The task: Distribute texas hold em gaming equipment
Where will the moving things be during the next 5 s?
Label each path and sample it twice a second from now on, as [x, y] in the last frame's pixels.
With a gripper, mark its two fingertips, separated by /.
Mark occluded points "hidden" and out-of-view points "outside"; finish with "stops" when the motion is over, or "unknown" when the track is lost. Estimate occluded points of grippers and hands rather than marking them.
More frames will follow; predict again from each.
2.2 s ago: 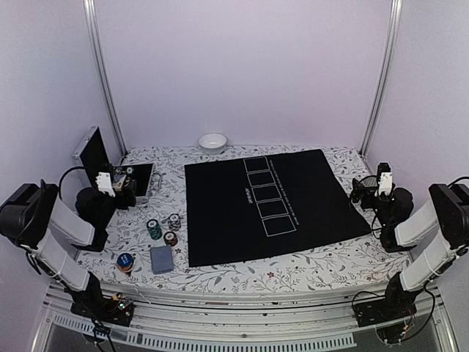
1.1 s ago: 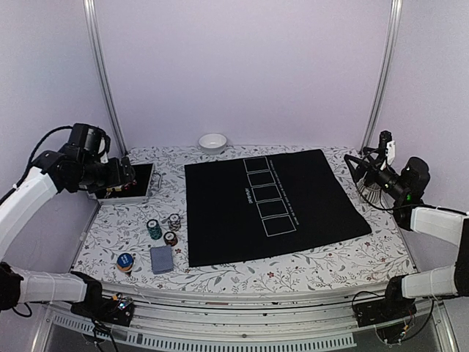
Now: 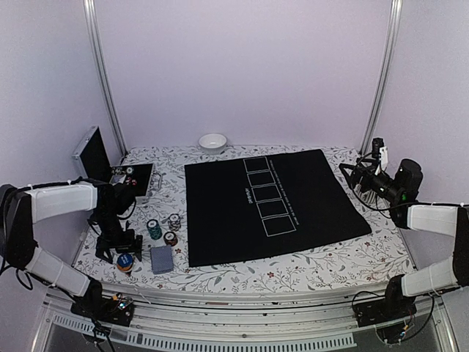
blue small blind button: [125, 260] [125, 260] [125, 260] [125, 259] [127, 253] [127, 243] [127, 235] [137, 220] hidden hidden hidden
clear round dealer button: [125, 262] [125, 262] [125, 262] [125, 262] [127, 255] [128, 246] [128, 238] [140, 223] [173, 234] [196, 241] [201, 236]
orange big blind button: [125, 265] [125, 265] [125, 265] [125, 264] [128, 258] [129, 253] stops
black triangular marker: [127, 268] [127, 268] [127, 268] [127, 267] [129, 260] [130, 256] stops
left gripper: [140, 260]/[111, 263] [138, 261]/[112, 267] [137, 263]/[114, 270] [136, 263]/[116, 269] [139, 257]/[119, 263] [139, 247]/[119, 252] [139, 238]/[119, 243] [152, 225]/[131, 226] [183, 239]/[164, 233] [204, 248]/[188, 236] [208, 243]/[192, 232]
right gripper: [351, 188]/[339, 165] [351, 188]/[340, 164] [351, 188]/[340, 164] [351, 188]/[340, 164] [351, 188]/[340, 164] [351, 187]/[340, 164] [351, 187]/[340, 164] [346, 183]/[335, 160] [286, 203]/[280, 189] [241, 219]/[239, 209] [229, 227]/[227, 216]

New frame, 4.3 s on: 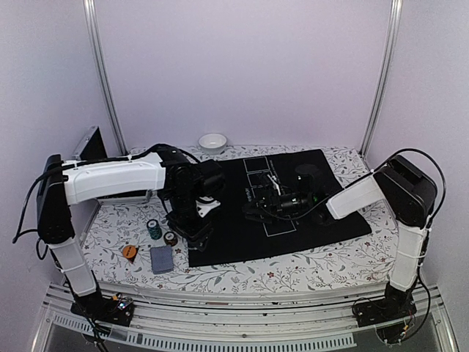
blue small blind button: hidden hidden hidden hidden [211, 227] [221, 208] [224, 202] stops
clear round dealer button: [195, 242] [199, 238] [203, 234] [205, 231] [210, 229] [222, 212] [225, 207] stops
left gripper: [203, 249]/[187, 238] [207, 244]/[191, 233] [210, 239]/[195, 229] [211, 236]/[197, 226] [216, 233]/[201, 223] [205, 223]/[190, 200] [209, 221]/[196, 191] [218, 222]/[211, 190] [224, 222]/[220, 189] [222, 219]/[219, 191] [221, 217]/[219, 195]
right gripper: [245, 217]/[243, 208] [233, 224]/[230, 214] [221, 232]/[218, 220] [213, 234]/[211, 222] [216, 232]/[214, 222] [225, 209]/[223, 203] [227, 203]/[226, 198] stops

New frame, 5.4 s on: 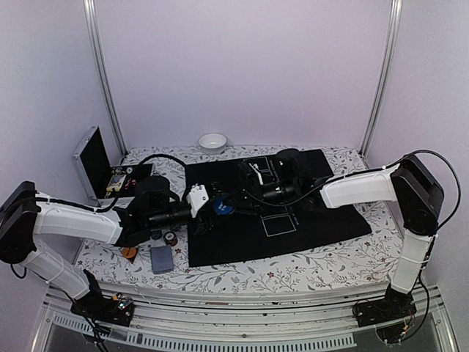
blue small blind button: [224, 205] [227, 207] [229, 206] [231, 205] [233, 203] [245, 195] [260, 184] [275, 173] [279, 173] [283, 175] [282, 170]
clear round dealer button: [223, 207] [222, 207] [221, 206] [221, 206] [223, 204] [227, 201] [231, 199] [236, 197] [237, 200] stops
left gripper: [221, 217]/[219, 196] [221, 217]/[220, 196] [221, 216]/[220, 196] [222, 216]/[220, 196] [225, 213]/[222, 194] [229, 211]/[226, 192] [233, 208]/[232, 191] [237, 205]/[237, 190] [239, 207]/[239, 193] [238, 209]/[242, 193] [225, 198]/[231, 183]
right gripper: [226, 204]/[224, 200] [229, 205]/[227, 201] [232, 205]/[230, 201] [233, 204]/[232, 200] [236, 203]/[235, 199] [248, 195]/[247, 191] [263, 185]/[262, 181] [278, 175]/[277, 171] [283, 175]/[282, 172] [287, 177]/[285, 173] [286, 172]/[284, 168]

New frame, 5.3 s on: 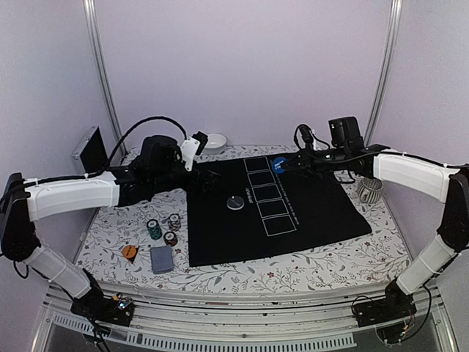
blue small blind button: [280, 165] [246, 139] [256, 157] [264, 157] [269, 158] [275, 163] [274, 164] [277, 172] [283, 177] stops
clear round dealer button: [235, 203] [235, 203] [235, 203] [236, 203] [232, 214] [232, 220] stops
black poker mat: [267, 206] [267, 206] [267, 206] [269, 205] [267, 219] [267, 226] stops
left gripper: [216, 188]/[221, 175] [196, 210]/[202, 195] [229, 254]/[244, 224] [244, 258]/[265, 236] [237, 270]/[259, 260] [234, 278]/[256, 272] [235, 267]/[256, 250] [225, 244]/[247, 215] [214, 228]/[238, 191] [209, 223]/[234, 183] [190, 192]/[204, 170]
right gripper: [284, 167]/[282, 164] [249, 141]/[248, 138] [259, 159]/[258, 156] [267, 159]/[266, 156] [273, 159]/[271, 156] [279, 164]/[278, 161] [278, 166]/[276, 163] [280, 173]/[279, 170] [286, 178]/[285, 174] [292, 178]/[286, 171] [296, 157]/[289, 150]

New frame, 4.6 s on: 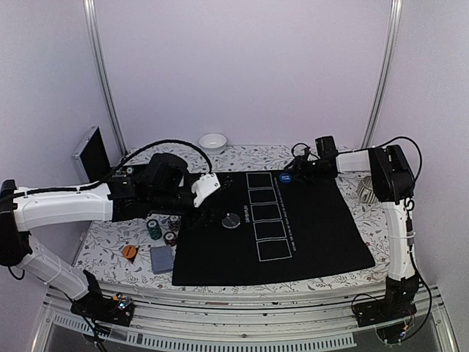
left gripper: [207, 222]/[232, 181] [186, 184]/[196, 166] [146, 197]/[143, 191] [136, 236]/[117, 244] [137, 245]/[115, 257] [137, 247]/[118, 257] [138, 247]/[119, 257] [131, 244]/[113, 253] [150, 200]/[135, 203] [247, 206]/[235, 219] [304, 257]/[287, 265]
right gripper: [293, 178]/[285, 169] [296, 151]/[290, 144] [306, 149]/[297, 141] [313, 162]/[304, 152] [314, 164]/[306, 155] [314, 165]/[305, 155] [314, 165]/[304, 156] [313, 166]/[303, 156] [313, 163]/[302, 153] [319, 158]/[307, 149] [323, 163]/[311, 153]

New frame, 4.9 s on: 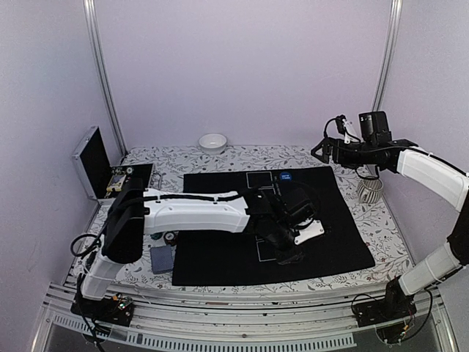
green poker chips: hidden hidden hidden [153, 226] [153, 226] [153, 226] [153, 226] [153, 225] [150, 218] [181, 203] [204, 215]
left gripper: [303, 254]/[287, 263] [307, 265]/[290, 273] [311, 259]/[289, 266] [211, 161]/[221, 148] [185, 188]/[191, 173] [161, 218]/[162, 202] [157, 226]/[162, 214] [150, 228]/[158, 221] [147, 220]/[158, 214] [179, 206]/[189, 200] [201, 218]/[211, 212]
right gripper: [322, 162]/[311, 152] [323, 164]/[311, 155] [323, 164]/[311, 155] [332, 152]/[319, 138] [328, 155]/[314, 143] [325, 159]/[310, 148] [323, 161]/[309, 150] [322, 162]/[309, 151] [322, 162]/[309, 150] [324, 160]/[309, 149] [326, 158]/[311, 147]

